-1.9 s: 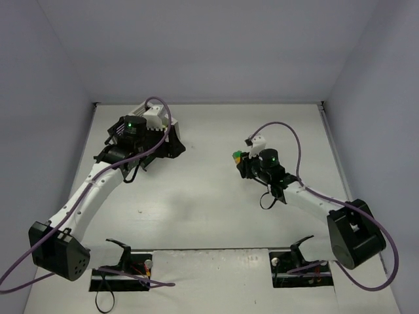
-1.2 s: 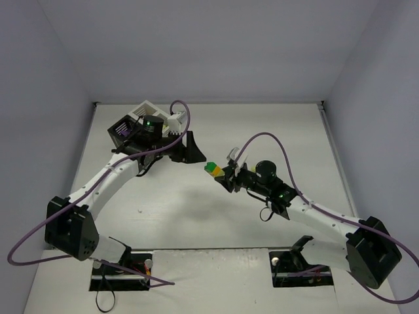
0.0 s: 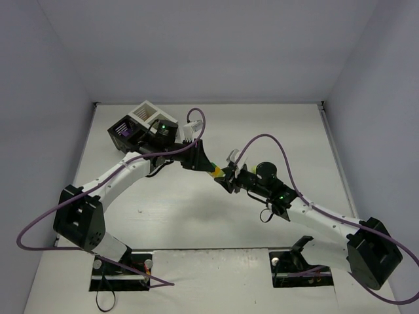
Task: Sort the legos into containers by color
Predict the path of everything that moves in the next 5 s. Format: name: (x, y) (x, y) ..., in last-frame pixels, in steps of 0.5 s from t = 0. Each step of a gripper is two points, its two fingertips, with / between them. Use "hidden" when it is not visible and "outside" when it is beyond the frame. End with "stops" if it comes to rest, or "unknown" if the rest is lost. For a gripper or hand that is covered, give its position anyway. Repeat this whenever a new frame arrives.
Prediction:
dark green lego brick: (211, 167) (211, 167) (208, 167) (204, 162) hidden hidden (141, 148) hidden hidden hidden hidden
orange lego brick: (216, 172) (217, 172) (215, 172) (217, 173) (218, 172) (218, 171) (218, 172) (217, 175) (217, 177) (217, 177) (200, 158)
robot's left gripper: (209, 168)/(214, 169) (209, 169)/(213, 169) (206, 167)/(210, 168) (196, 160)/(201, 161) (145, 129)/(153, 128) (138, 137)/(147, 136) (137, 138)/(153, 136) (188, 155)/(205, 158) (207, 170)/(222, 175) (215, 173)/(223, 176) (209, 167)/(214, 168)

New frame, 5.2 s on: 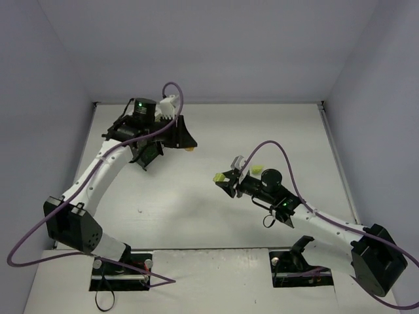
orange lego brick: (189, 147) hidden (145, 115) (146, 116) (147, 116) (147, 116) (147, 116) (147, 116) hidden hidden hidden
lime green lego brick: (219, 178) (220, 178) (220, 178) (220, 178) (220, 178) (220, 179) (219, 180) (206, 163) (181, 136) (162, 123) (159, 128)
robot's left gripper: (191, 144)/(196, 145) (146, 109)/(154, 108) (141, 106)/(149, 106) (138, 109)/(155, 108) (188, 134)/(205, 136) (210, 171)/(224, 175) (219, 176)/(224, 178) (211, 168)/(217, 169) (161, 116)/(168, 116) (158, 118)/(165, 119) (153, 118)/(172, 119)
robot's right gripper: (217, 181)/(220, 174) (217, 181)/(221, 174) (217, 182)/(221, 175) (217, 182)/(221, 175) (217, 182)/(221, 175) (217, 182)/(221, 175) (217, 183)/(221, 176) (214, 187)/(228, 166) (218, 181)/(236, 163) (219, 180)/(238, 163) (223, 177)/(243, 161)

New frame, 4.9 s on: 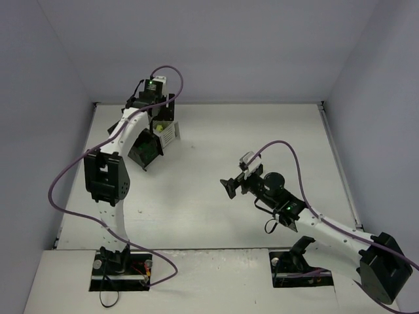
lime green lego brick: hidden (257, 169) (257, 169) (257, 169) hidden hidden hidden hidden (160, 128) stops
robot's left gripper: (151, 117)/(170, 118) (204, 134)/(221, 142) (238, 156)/(249, 171) (250, 156)/(260, 169) (254, 166)/(257, 170) (233, 152)/(237, 155) (161, 110)/(166, 110) (157, 123)/(169, 122) (134, 114)/(154, 111) (74, 166)/(104, 155) (81, 189)/(109, 178)
robot's right gripper: (221, 179)/(240, 162) (258, 151)/(284, 153) (279, 161)/(300, 173) (280, 166)/(299, 179) (282, 167)/(301, 180) (281, 167)/(300, 179) (279, 168)/(298, 179) (278, 168)/(298, 178) (279, 164)/(300, 174) (290, 152)/(312, 162) (292, 154)/(317, 161)

